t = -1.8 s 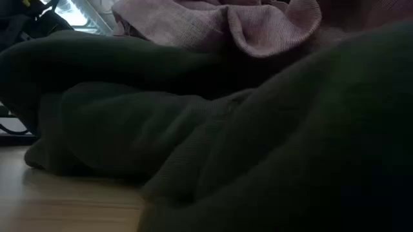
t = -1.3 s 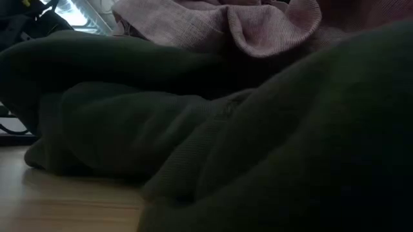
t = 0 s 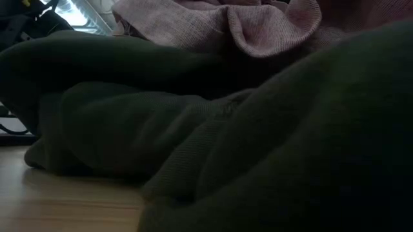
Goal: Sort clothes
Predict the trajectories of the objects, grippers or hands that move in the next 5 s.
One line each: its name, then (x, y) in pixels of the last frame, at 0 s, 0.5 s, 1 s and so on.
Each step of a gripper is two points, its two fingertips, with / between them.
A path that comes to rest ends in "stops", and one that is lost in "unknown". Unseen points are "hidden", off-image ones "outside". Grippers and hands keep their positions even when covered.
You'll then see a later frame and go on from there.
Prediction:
black robot gripper: (90, 55)/(74, 61) (90, 55)/(74, 61) (90, 55)/(74, 61) (100, 35)/(87, 41) (107, 20)/(97, 26) outside outside outside outside outside outside

